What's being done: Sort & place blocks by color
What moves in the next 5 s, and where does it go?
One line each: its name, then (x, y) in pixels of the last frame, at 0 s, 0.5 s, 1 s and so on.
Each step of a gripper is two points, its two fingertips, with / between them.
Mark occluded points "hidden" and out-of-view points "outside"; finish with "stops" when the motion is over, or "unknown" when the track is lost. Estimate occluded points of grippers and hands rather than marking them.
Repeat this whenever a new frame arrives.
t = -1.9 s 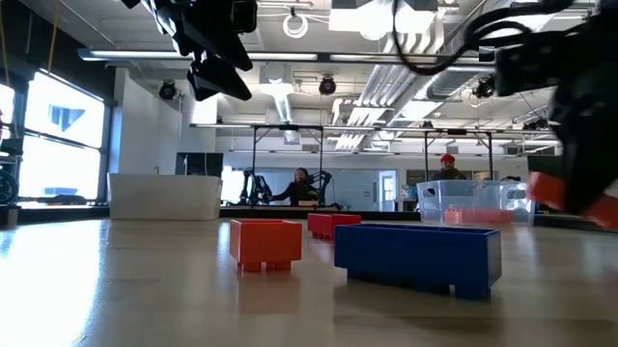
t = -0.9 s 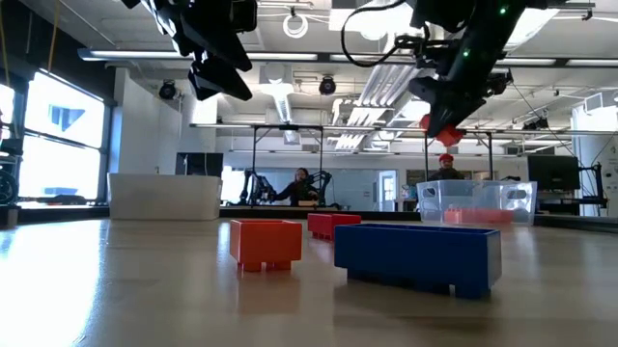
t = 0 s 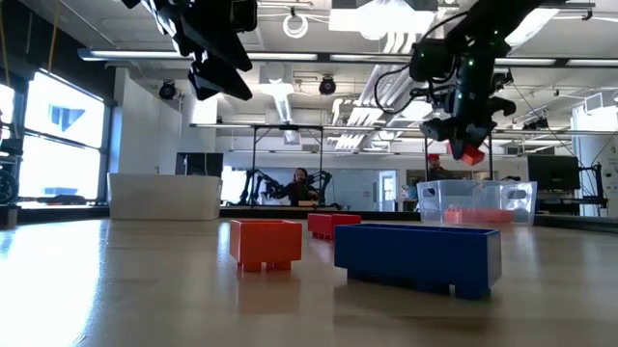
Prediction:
long orange block: (466, 152) (469, 178) (467, 198) (465, 209) stops
robot's left gripper: (249, 97)/(249, 72) (248, 94)/(246, 67) (236, 74)/(227, 42) (201, 48)/(179, 13) (172, 83)/(154, 64) (146, 105)/(131, 92) (136, 111)/(121, 101) (134, 115)/(120, 109) (151, 116)/(145, 111) stops
robot's right gripper: (459, 157)/(467, 153) (456, 186)/(466, 183) (457, 191)/(471, 188) (451, 186)/(469, 183) (424, 150)/(443, 153) (388, 120)/(405, 130) (345, 26)/(356, 57) outside/(338, 2) (329, 46)/(348, 72) (326, 132)/(352, 146) (324, 175)/(354, 183)

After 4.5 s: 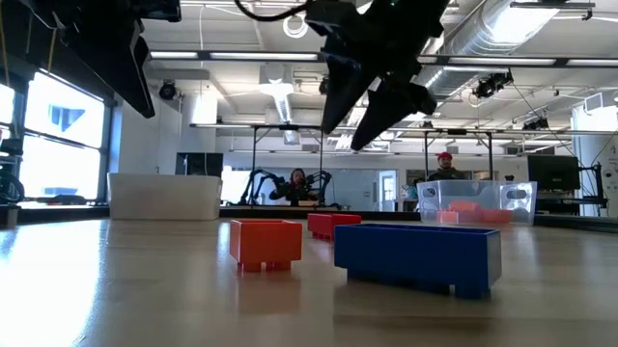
long red block: (334, 227) (334, 227) (334, 227) (336, 227) (335, 226) (272, 144) (251, 73) (250, 42) (240, 22) (240, 25) (234, 47)
robot's left gripper: (152, 115)/(146, 111) (153, 115)/(147, 110) (154, 114)/(149, 110) (157, 113)/(152, 107) (158, 112)/(153, 107) (201, 81)/(203, 60) (227, 51)/(237, 15) (234, 59)/(248, 22) (246, 51)/(256, 12) (252, 39)/(255, 25) (248, 47)/(250, 36)
robot's right gripper: (326, 132)/(352, 146) (324, 175)/(354, 183) (320, 205)/(351, 209) (325, 237)/(355, 236) (334, 234)/(347, 233) (271, 155)/(284, 162) (249, 81)/(259, 87) (261, 61)/(270, 60) (248, 37)/(257, 33) (250, 40)/(259, 34) (243, 40)/(259, 36)

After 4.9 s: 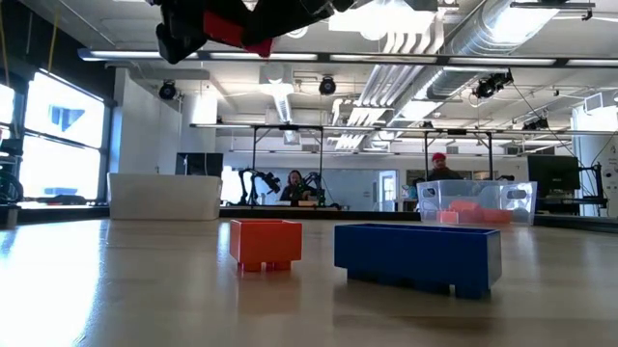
long red block: (238, 34) (221, 101) (210, 129) (194, 144) (181, 153) hidden hidden hidden hidden hidden hidden
robot's left gripper: (250, 43)/(252, 32) (225, 102)/(228, 99) (210, 128)/(214, 129) (191, 143)/(196, 144) (176, 155)/(182, 157) (172, 160)/(183, 163) (174, 158)/(187, 160) (185, 140)/(198, 135) (190, 120)/(201, 112) stops
robot's right gripper: (246, 41)/(259, 37) (243, 48)/(265, 51) (245, 58)/(265, 76) (259, 69)/(277, 91) (291, 70)/(307, 105) (372, 68)/(374, 109) (400, 113)/(400, 142) (403, 149)/(410, 171) (380, 201)/(404, 216) (392, 254)/(414, 254) (419, 296)/(428, 287)

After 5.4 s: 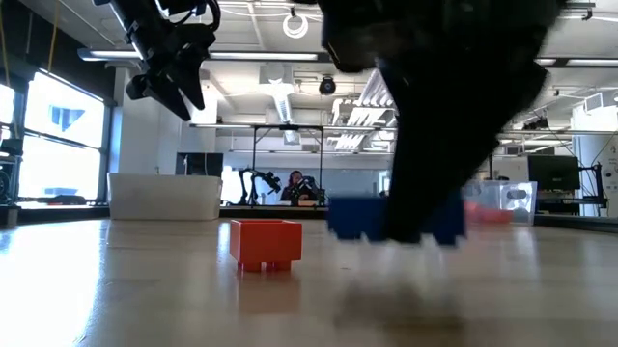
long blue block: (396, 218) (335, 152) (286, 103) (259, 78) (244, 65) (242, 64) (233, 62) (176, 60) (110, 58) hidden hidden
robot's left gripper: (190, 119)/(202, 110) (191, 116)/(204, 103) (201, 100)/(214, 82) (225, 68)/(236, 43) (230, 74)/(242, 48) (241, 76)/(249, 57) (240, 71)/(243, 60) (196, 82)/(198, 73) (65, 44)/(57, 26) outside outside
robot's right gripper: (389, 241)/(396, 240) (319, 145)/(328, 150) (282, 119)/(290, 120) (250, 84)/(259, 83) (237, 73)/(247, 72) (238, 74)/(247, 72) (233, 73)/(246, 71) (211, 55)/(232, 65) (215, 32)/(224, 68) (225, 97)/(224, 117) (250, 165)/(237, 174)

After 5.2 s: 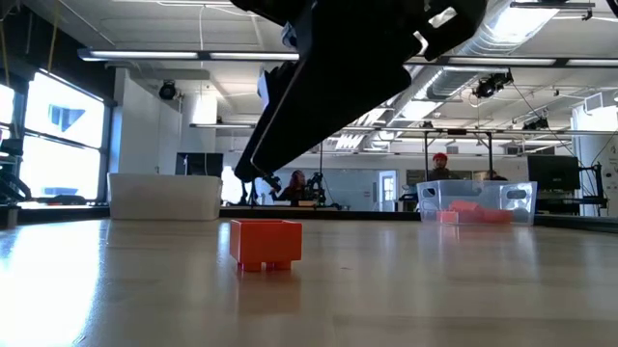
square orange block: (266, 244) (266, 244) (266, 244) (263, 240) (267, 244) (267, 244) (302, 162) (349, 125) (390, 110) (413, 120) (433, 142)
robot's left gripper: outside outside outside outside (43, 7)/outside (55, 7)/outside (79, 14)/outside (128, 31)/(124, 8) outside outside outside
robot's right gripper: (258, 169)/(243, 177) (269, 177)/(251, 183) (273, 174)/(252, 183) (272, 201)/(252, 201) (269, 256)/(254, 240) (274, 257)/(267, 250) (307, 174)/(301, 172) (353, 132)/(349, 129) (390, 115)/(389, 111) (414, 123)/(417, 119) (434, 141)/(441, 139)

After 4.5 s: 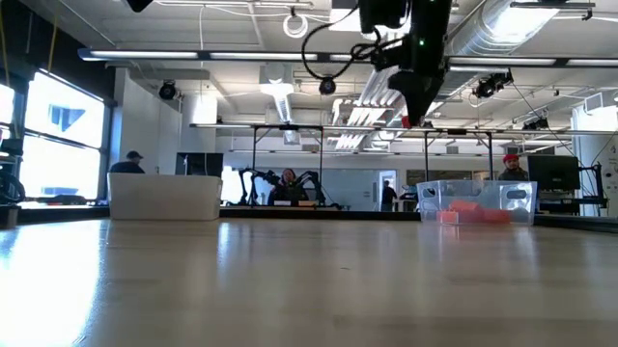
square orange block: (413, 120) (433, 142) (444, 162) (445, 182) (442, 208) (441, 213) stops
robot's left gripper: outside outside outside outside outside (159, 8)/outside (140, 39)/(120, 14) (125, 34)/(97, 11) (125, 41)/(99, 24) (126, 61)/(101, 46) (126, 62)/(102, 46)
robot's right gripper: (414, 123)/(417, 119) (434, 141)/(441, 139) (444, 169)/(451, 168) (448, 174)/(463, 168) (454, 165)/(468, 161) (408, 95)/(420, 99) (382, 40)/(389, 52) (422, 74)/(426, 87) (463, 55)/(456, 81) (488, 65)/(473, 92) (494, 95)/(479, 118)

